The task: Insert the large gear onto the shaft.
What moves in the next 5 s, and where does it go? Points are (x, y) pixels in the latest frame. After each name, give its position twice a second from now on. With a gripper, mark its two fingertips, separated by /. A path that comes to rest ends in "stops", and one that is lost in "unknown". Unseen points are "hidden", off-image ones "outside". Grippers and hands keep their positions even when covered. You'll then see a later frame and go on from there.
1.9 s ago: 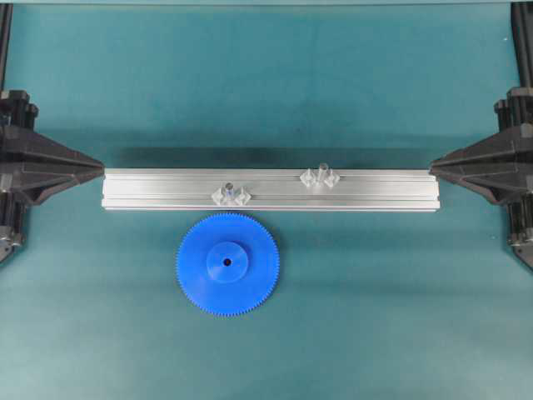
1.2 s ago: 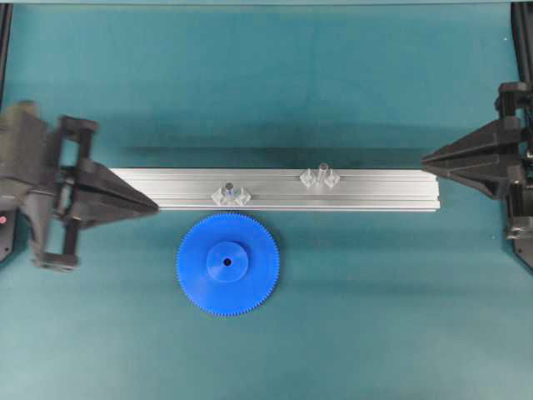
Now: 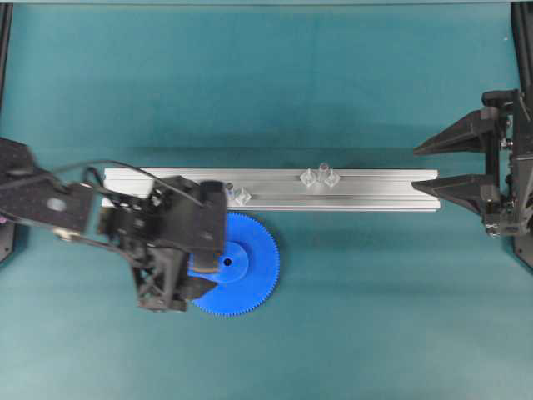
large blue gear: (227, 263) (227, 263) (227, 263) (227, 263) (227, 263) (227, 263) (227, 263) (227, 263) (227, 263) (227, 266) (248, 259)
robot's left gripper: (226, 229)/(217, 289) (240, 243)/(233, 298) (242, 231)/(236, 285) (241, 232)/(235, 285) (243, 237)/(237, 290) (244, 238)/(238, 292) (244, 244)/(238, 297) (238, 245)/(234, 297) (238, 247)/(234, 292) (243, 247)/(237, 293) (260, 240)/(251, 289)
robot's right gripper: (420, 187)/(421, 146) (430, 187)/(430, 146) (437, 188)/(437, 147) (438, 189)/(438, 148) (438, 189)/(438, 148) (439, 189)/(439, 148) (440, 189)/(439, 148) (440, 190)/(440, 149) stops

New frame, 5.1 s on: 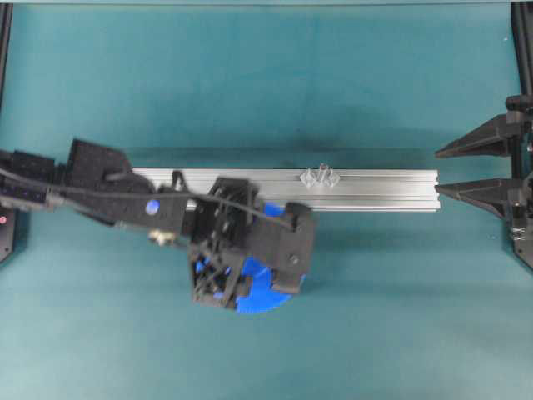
large blue gear: (252, 258) (295, 187) (317, 174) (322, 172) (325, 170) (327, 168) (326, 168) (326, 168) (325, 167) (324, 162) (321, 162)
robot's left gripper: (267, 234)/(256, 283) (308, 162)/(293, 212) (335, 149)/(320, 197) (342, 148)/(329, 194) (348, 137)/(335, 184) (347, 137)/(335, 183) (343, 134)/(331, 180) (343, 133)/(330, 180) (341, 133)/(330, 179) (347, 123)/(334, 176) (350, 128)/(337, 180)

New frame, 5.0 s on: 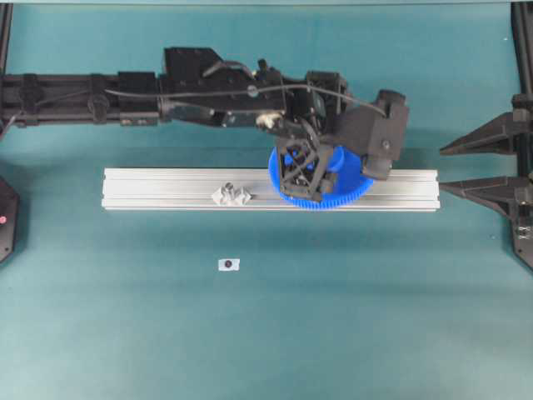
large blue gear: (321, 162) (322, 168) (322, 168) (321, 175) stops
robot's left gripper: (350, 127)/(337, 180) (352, 135)/(340, 187) (350, 134)/(338, 187) (361, 139)/(349, 193) (349, 131)/(338, 187) (300, 124)/(290, 183) (263, 115)/(256, 179) (219, 126)/(214, 189) (190, 138)/(184, 202) (166, 143)/(160, 206) (140, 141)/(134, 205)
robot's right gripper: (449, 187)/(449, 146) (449, 188)/(448, 147) (449, 188)/(449, 147) (449, 188)/(449, 147) (455, 187)/(454, 146) (466, 191)/(465, 150) (464, 193)/(463, 154) (464, 195)/(463, 156) (464, 197)/(463, 159) stops

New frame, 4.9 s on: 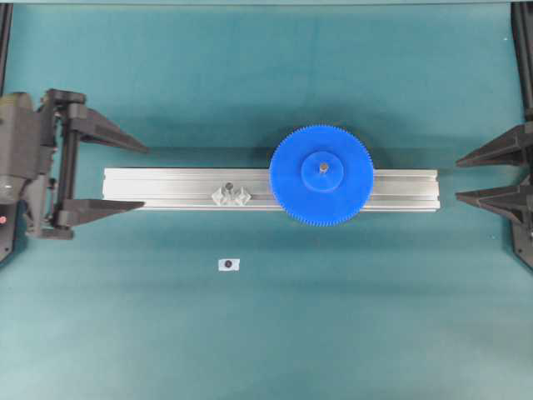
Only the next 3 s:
robot's left gripper: (144, 141)/(138, 206) (132, 143)/(126, 207) (129, 143)/(123, 207) stops

